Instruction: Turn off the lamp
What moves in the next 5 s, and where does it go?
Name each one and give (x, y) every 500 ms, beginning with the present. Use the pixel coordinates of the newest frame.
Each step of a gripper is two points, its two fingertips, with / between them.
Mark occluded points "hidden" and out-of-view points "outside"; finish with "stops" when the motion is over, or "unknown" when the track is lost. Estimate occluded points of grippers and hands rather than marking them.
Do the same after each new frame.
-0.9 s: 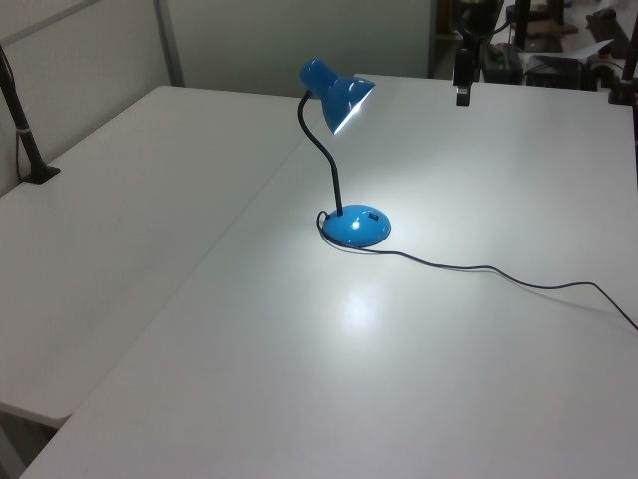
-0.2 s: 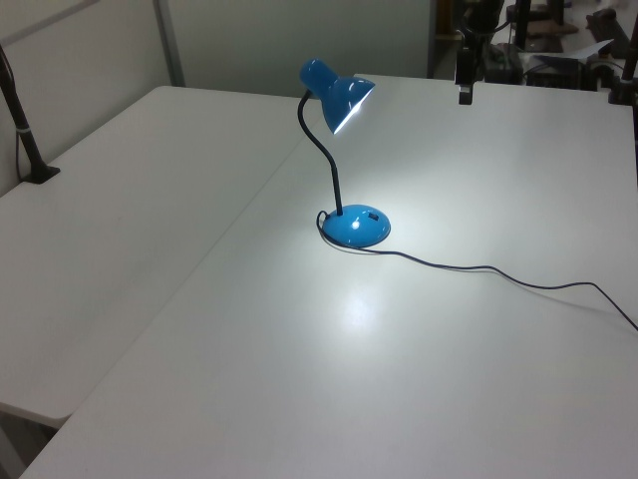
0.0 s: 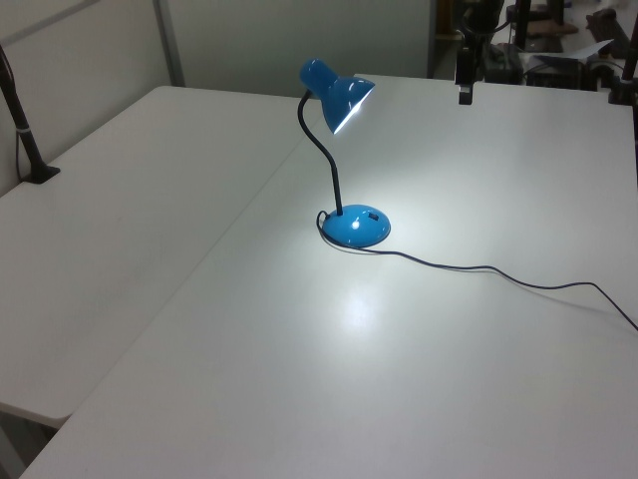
gripper: (476, 82)/(466, 104) (472, 94)/(468, 103) (455, 106)/(455, 106) (407, 156)/(407, 156) (387, 187)/(387, 187) (380, 206)/(380, 206) (379, 210)/(379, 210) (378, 212)/(378, 213) (375, 215)/(375, 215) (380, 218)/(380, 218) (405, 211)/(405, 211)

